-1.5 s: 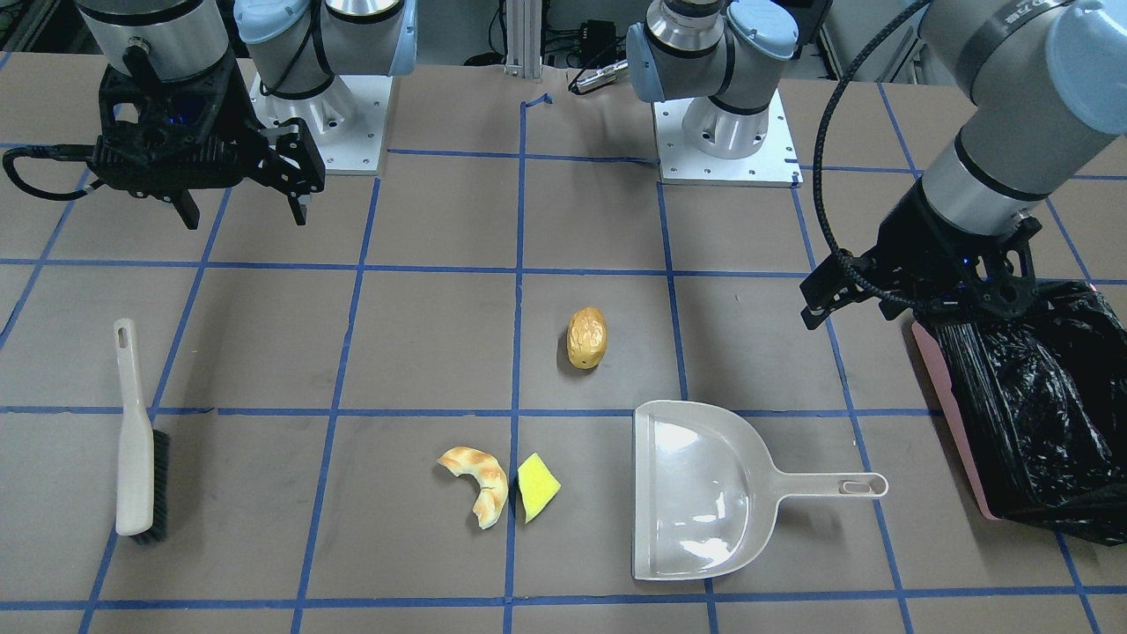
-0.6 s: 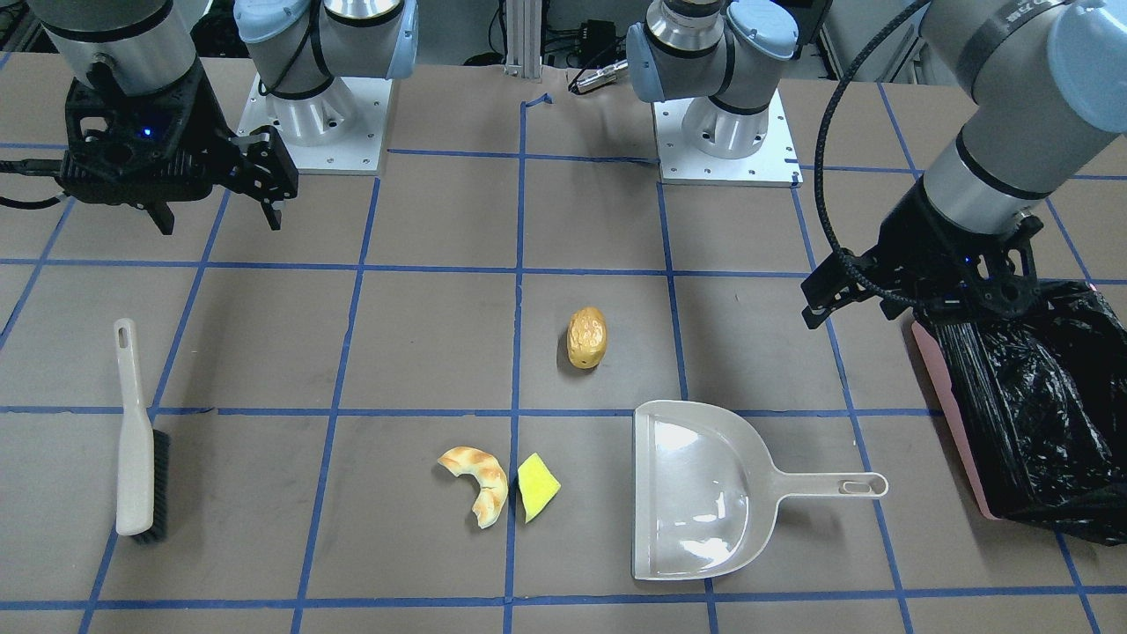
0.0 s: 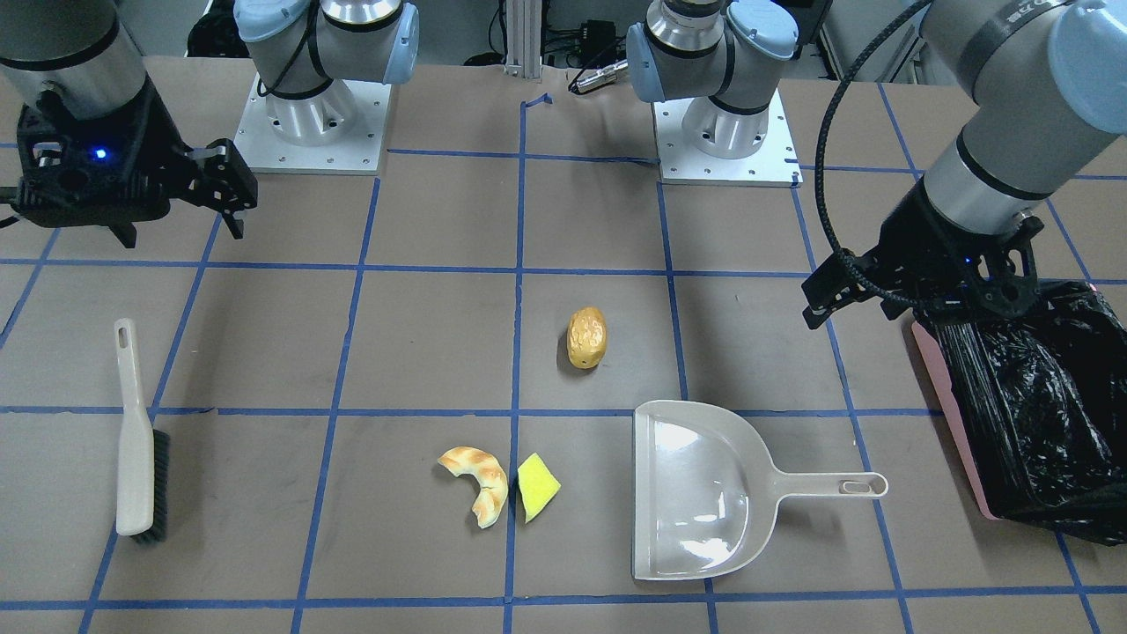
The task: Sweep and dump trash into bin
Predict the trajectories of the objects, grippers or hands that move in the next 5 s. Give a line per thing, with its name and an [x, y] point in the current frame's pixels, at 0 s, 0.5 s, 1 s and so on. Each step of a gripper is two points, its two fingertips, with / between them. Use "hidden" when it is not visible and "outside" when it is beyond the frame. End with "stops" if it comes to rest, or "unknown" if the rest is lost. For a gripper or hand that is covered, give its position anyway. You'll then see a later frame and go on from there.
white hand brush with black bristles: [137, 447] [137, 447] [137, 447] [140, 446] [147, 444] [168, 446] [202, 448] [315, 440] [429, 431] [557, 443] [600, 418]
curved croissant: [479, 483] [479, 483] [479, 483] [479, 483] [479, 483] [479, 483] [479, 483] [483, 483] [487, 484] [584, 516] [641, 510]
yellow sponge wedge: [537, 486] [537, 486] [537, 486] [537, 486] [537, 486] [537, 486] [537, 486] [537, 486] [537, 486] [640, 529] [694, 533]
robot's left gripper: [880, 315]/[809, 324] [880, 315]/[809, 323] [880, 315]/[809, 323] [879, 311]/[807, 319] [891, 334]/[814, 329] [907, 412]/[829, 373] [887, 501]/[847, 434] [861, 529]/[841, 461] [846, 525]/[829, 463] [835, 510]/[826, 478] [833, 506]/[827, 481]
robot's right gripper: [235, 233]/[136, 240] [166, 252]/[72, 267] [154, 300]/[82, 320] [166, 330]/[108, 353] [159, 342]/[123, 356] [147, 346]/[126, 354] [202, 343]/[179, 347] [341, 327]/[320, 327] [453, 328]/[435, 326] [552, 348]/[533, 348] [673, 334]/[655, 337]

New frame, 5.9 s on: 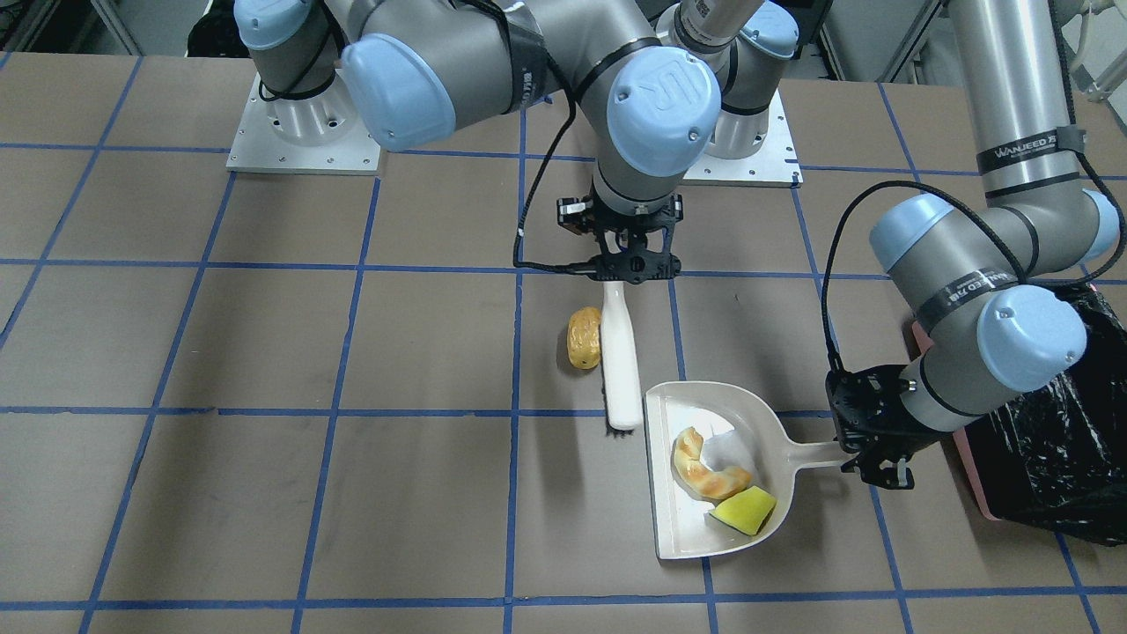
white hand brush with black bristles: [620, 347] [594, 318] [568, 290] [603, 300] [663, 334] [646, 334] [614, 337] [449, 380] [285, 422] [178, 456] [113, 485]
white dustpan: [733, 465] [719, 422] [705, 380] [697, 356] [697, 354] [697, 355] [699, 357] [717, 366] [735, 376] [821, 377] [957, 371]
golden-brown potato: [586, 338] [586, 338] [586, 338] [633, 351] [700, 364] [708, 345] [717, 330] [739, 336] [760, 342] [843, 336] [972, 321]
curved croissant: [706, 468] [693, 427] [680, 385] [687, 355] [706, 344] [700, 344] [697, 346] [715, 353] [732, 360] [808, 356] [927, 345]
yellow sponge wedge: [745, 511] [730, 467] [714, 423] [709, 398] [711, 395] [704, 393] [700, 392] [725, 402] [750, 411] [842, 408] [984, 396]
robot's left gripper: [844, 467]/[838, 443] [817, 403]/[812, 380] [802, 370]/[798, 349] [798, 357]/[793, 336] [797, 355]/[792, 334] [796, 356]/[792, 335] [796, 357]/[792, 336] [800, 362]/[794, 341] [827, 367]/[818, 346] [908, 355]/[895, 333] [1044, 317]/[1024, 297]
robot's right gripper: [620, 234]/[599, 234] [547, 162]/[528, 157] [560, 157]/[543, 151] [624, 219]/[608, 215] [693, 245]/[675, 245] [674, 240]/[656, 240] [627, 234]/[608, 234] [497, 269]/[475, 267] [314, 311]/[292, 309] [188, 361]/[166, 361] [140, 380]/[117, 380]

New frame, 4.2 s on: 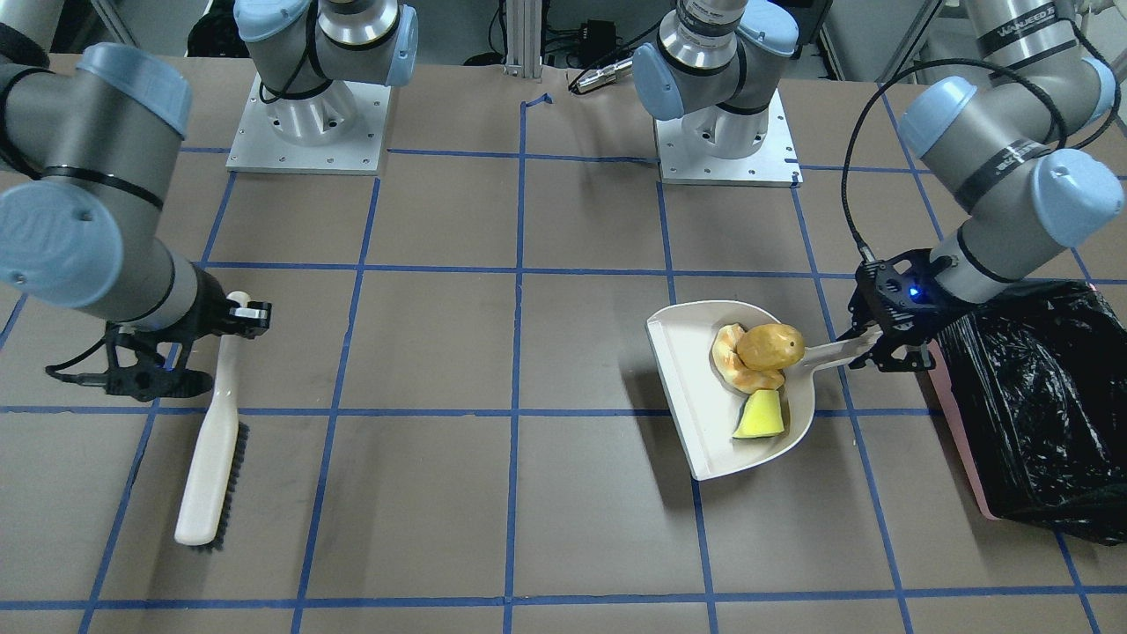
white hand brush with black bristles: [215, 440] [150, 468] [110, 484] [122, 471] stops
white dustpan: [743, 380] [879, 374] [997, 359] [1076, 325] [1110, 319] [1117, 330] [1124, 342] [1120, 363] [1108, 392] [988, 434] [874, 466]
golden-brown potato: [770, 345] [898, 330] [1012, 309] [1096, 279] [1111, 285] [1085, 311] [1060, 338] hidden hidden hidden [1048, 350]
curved croissant: [740, 363] [859, 351] [970, 333] [1064, 300] [1083, 319] [1059, 370] [1034, 420] [1023, 444] stops
yellow sponge wedge: [761, 416] [903, 403] [1000, 394] hidden hidden hidden [1030, 421] [1034, 428] [1040, 440] [1045, 445] [1048, 447]
robot's left gripper: [851, 365]/[841, 344] [962, 344]/[946, 322] [1101, 294]/[1080, 275] outside outside outside outside outside outside outside [992, 470]/[977, 441]
robot's right gripper: [254, 331]/[231, 329] [154, 375]/[131, 376] [144, 377]/[123, 377] [151, 375]/[128, 375] [153, 380]/[79, 379] [154, 332]/[62, 336] [214, 262]/[117, 262] [235, 239]/[138, 238] stops

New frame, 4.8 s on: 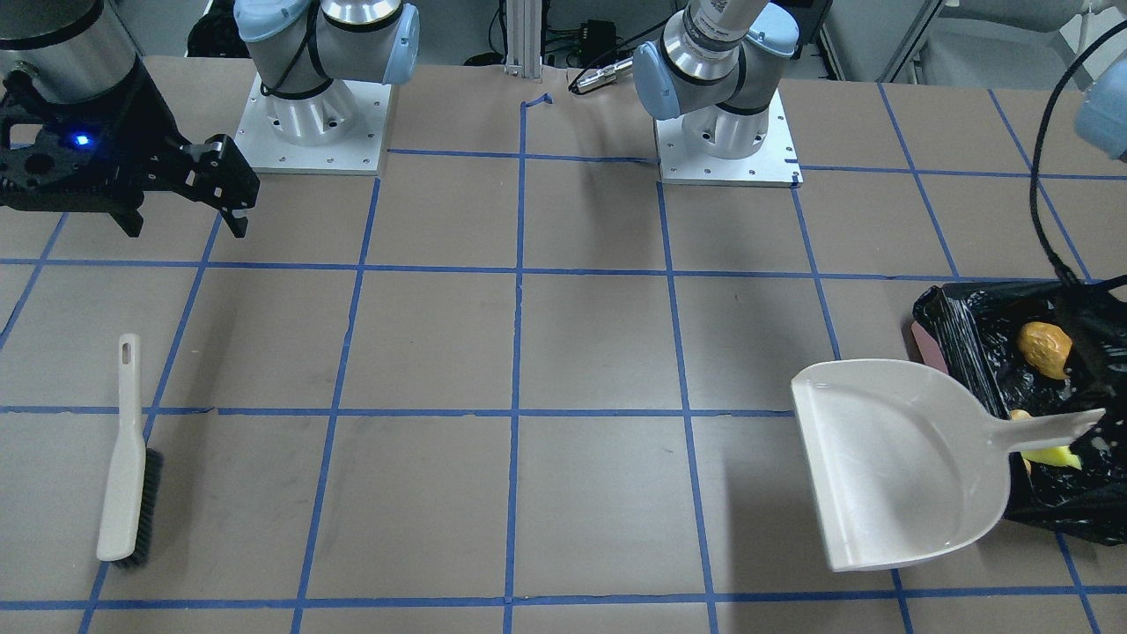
white dustpan: [912, 458] [828, 476] [743, 494] [670, 508] [648, 503] [633, 501] [628, 502] [657, 499] [685, 496] [713, 493] [718, 495]
robot's left gripper: [1074, 451]/[1058, 423] [908, 484]/[896, 456] [842, 494]/[832, 466] [797, 499]/[788, 471] [762, 494]/[755, 467] [750, 493]/[743, 467] [745, 494]/[738, 468] [743, 500]/[736, 474] [754, 499]/[749, 473] [827, 502]/[822, 476] [839, 503]/[835, 477]

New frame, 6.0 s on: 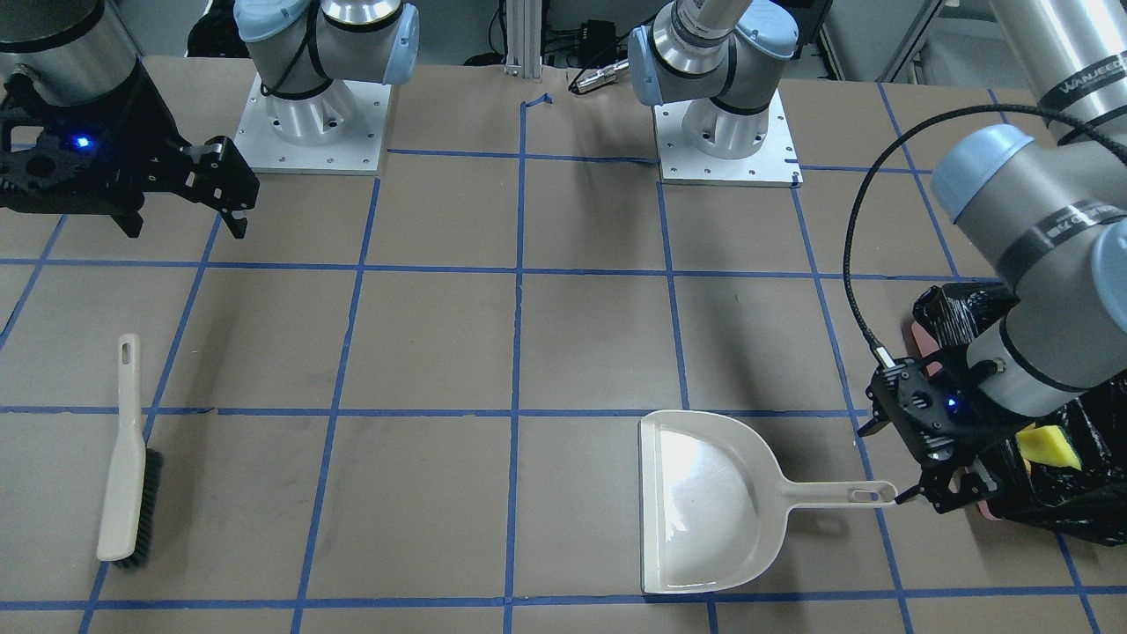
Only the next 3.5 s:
robot's left gripper: [896, 496]/[862, 438] [854, 450]/[791, 386] [801, 403]/[726, 353] [794, 367]/[712, 341] [794, 350]/[710, 338] [798, 324]/[715, 319] [812, 282]/[726, 279] [815, 266]/[729, 264]
robot's right gripper: [238, 231]/[141, 230] [239, 232]/[142, 230] [239, 232]/[142, 231] [239, 232]/[142, 231] [239, 233]/[142, 231] [234, 230]/[136, 228] [252, 233]/[155, 229] [266, 235]/[171, 232]

